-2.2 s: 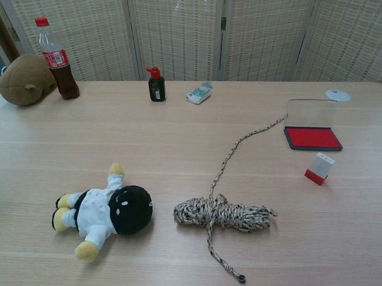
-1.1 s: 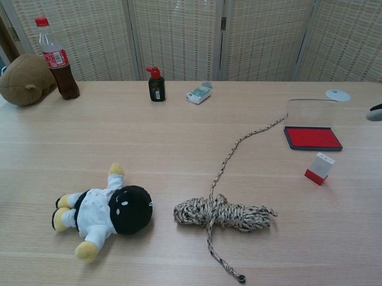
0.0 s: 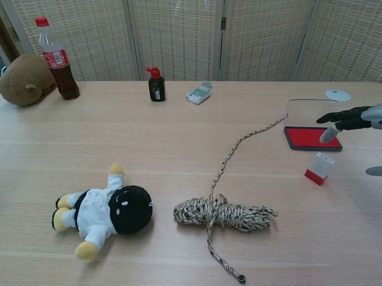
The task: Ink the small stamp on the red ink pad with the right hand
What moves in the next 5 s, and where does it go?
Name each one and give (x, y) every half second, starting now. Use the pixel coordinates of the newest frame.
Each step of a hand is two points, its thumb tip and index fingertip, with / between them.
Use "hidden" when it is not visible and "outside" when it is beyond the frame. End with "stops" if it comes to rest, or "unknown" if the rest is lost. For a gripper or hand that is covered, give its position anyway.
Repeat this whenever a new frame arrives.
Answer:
small white and red stamp: (320, 169) (320, 169) (320, 169) (320, 169) (320, 169) (320, 169) (320, 168) (323, 160) (334, 141) (345, 135) (341, 133)
right robot hand: (367, 172)/(322, 141) (353, 171)/(313, 142) (340, 168)/(302, 142) (340, 167)/(303, 144) (341, 173)/(307, 154) (338, 170)/(308, 155) (333, 168)/(312, 158) (334, 159)/(316, 151) (345, 140)/(325, 132) (356, 134)/(336, 126) (351, 132)/(333, 124)

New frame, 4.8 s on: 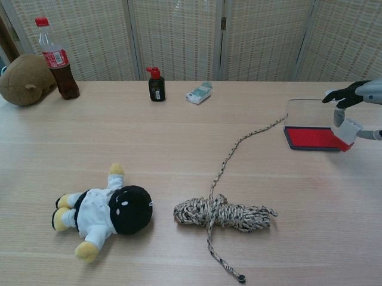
small white and red stamp: (346, 135) (332, 132) (332, 134) (334, 132) (329, 129) (321, 130) (321, 131) (325, 131) (325, 126) (343, 145) (350, 166)
right robot hand: (357, 133)/(338, 126) (342, 130)/(326, 122) (341, 133)/(326, 125) (342, 130)/(328, 123) (336, 128)/(323, 120) (328, 128)/(315, 120) (328, 130)/(315, 122) (332, 131)/(320, 122) (333, 125)/(319, 117) (353, 144)/(336, 135) (361, 166)/(343, 156)

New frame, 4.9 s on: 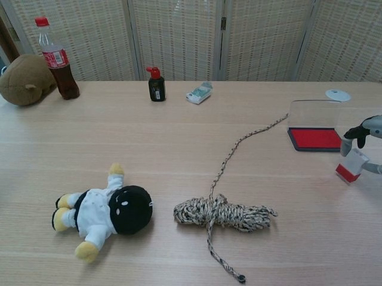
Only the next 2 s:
small white and red stamp: (352, 166) (343, 167) (348, 169) stops
right robot hand: (363, 166)/(344, 155) (352, 170)/(335, 160) (360, 176)/(320, 135) (364, 162)/(321, 113) outside

